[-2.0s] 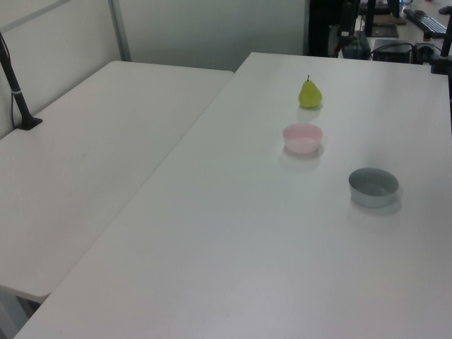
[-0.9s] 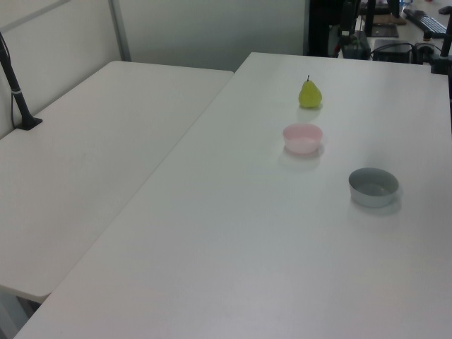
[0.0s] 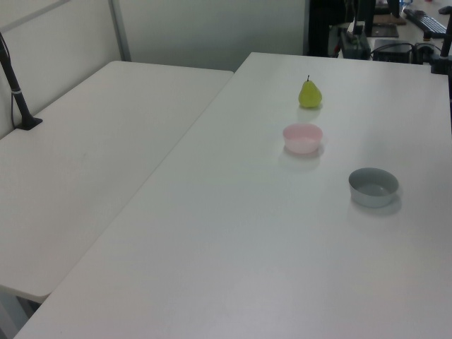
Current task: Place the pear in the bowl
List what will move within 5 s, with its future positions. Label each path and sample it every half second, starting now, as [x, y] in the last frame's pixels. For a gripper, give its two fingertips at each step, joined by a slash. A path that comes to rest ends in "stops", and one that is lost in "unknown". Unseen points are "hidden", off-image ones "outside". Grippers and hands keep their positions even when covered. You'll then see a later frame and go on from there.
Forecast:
green pear: [310, 95] [310, 95] [310, 95] [310, 95] [310, 95] [310, 95] [310, 95] [311, 90] [321, 69] [327, 48] [334, 34]
gripper: [350, 22]/[357, 34] [338, 9]/[339, 22] [327, 19]/[326, 32] [323, 52]/[320, 64] [318, 72]/[313, 85] [314, 81]/[309, 95] [312, 89]/[309, 97] [312, 84]/[309, 93] [325, 63]/[322, 71] [329, 41]/[325, 48] [338, 25]/[335, 32]

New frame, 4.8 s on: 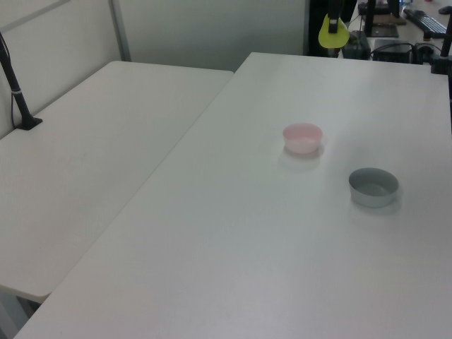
green pear: [333, 32] [336, 36] [324, 54] [314, 83] [306, 107] [302, 123] [300, 131] stops
gripper: [336, 26]/[333, 32] [339, 29]/[337, 36] [327, 47]/[324, 54] [318, 77]/[314, 85] [309, 99]/[306, 108] [303, 115]/[300, 125] [301, 126]/[298, 136] [302, 118]/[296, 133] [308, 99]/[301, 114] [328, 64]/[319, 76] [357, 34]/[345, 44]

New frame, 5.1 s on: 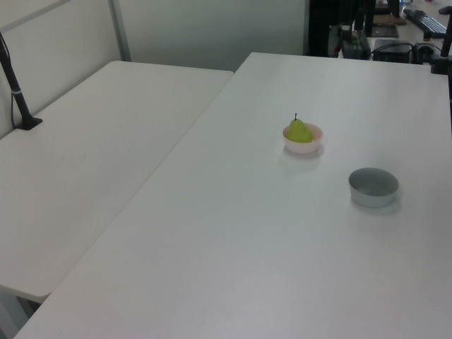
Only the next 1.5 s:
gripper: [359, 30]/[347, 40] [355, 17]/[346, 25] [349, 23]/[341, 31] [345, 30]/[338, 39]

